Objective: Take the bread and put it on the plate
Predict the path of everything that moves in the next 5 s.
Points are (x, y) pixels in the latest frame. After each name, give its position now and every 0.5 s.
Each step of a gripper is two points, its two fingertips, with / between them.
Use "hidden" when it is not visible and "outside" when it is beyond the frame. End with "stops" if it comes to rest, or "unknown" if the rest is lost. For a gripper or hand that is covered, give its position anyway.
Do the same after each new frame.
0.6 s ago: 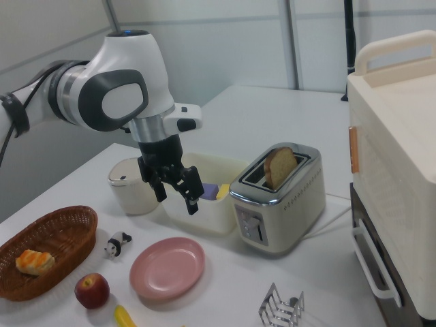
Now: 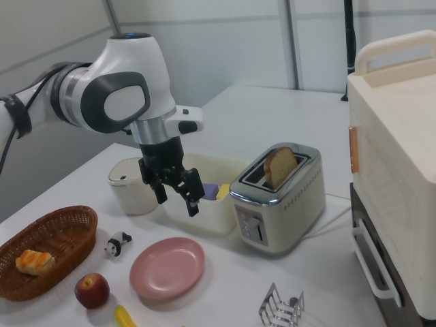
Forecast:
slice of bread: (281, 175) (281, 175) (281, 175) (281, 175) (281, 175) (281, 175) (281, 175) (281, 175) (283, 174) (278, 156) (270, 125)
gripper: (194, 213)/(166, 202) (195, 214)/(166, 202) (198, 215)/(169, 204) (201, 211)/(172, 200) (220, 198)/(192, 187) (245, 179)/(216, 168) (272, 163)/(244, 155) (281, 173)/(254, 168) (280, 173)/(265, 171) (275, 159)/(271, 159) (260, 105)/(257, 105)

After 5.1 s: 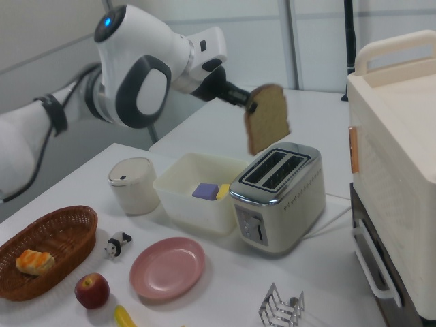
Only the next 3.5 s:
slice of bread: (268, 119) (222, 164) (177, 210) (166, 233) (161, 251) (155, 269) stops
gripper: (254, 108)/(251, 107) (183, 172)/(180, 170) (171, 195)/(167, 194) (162, 213)/(159, 213) (173, 222)/(161, 224) (173, 215)/(143, 221) (180, 209)/(151, 208) (192, 202)/(164, 192)

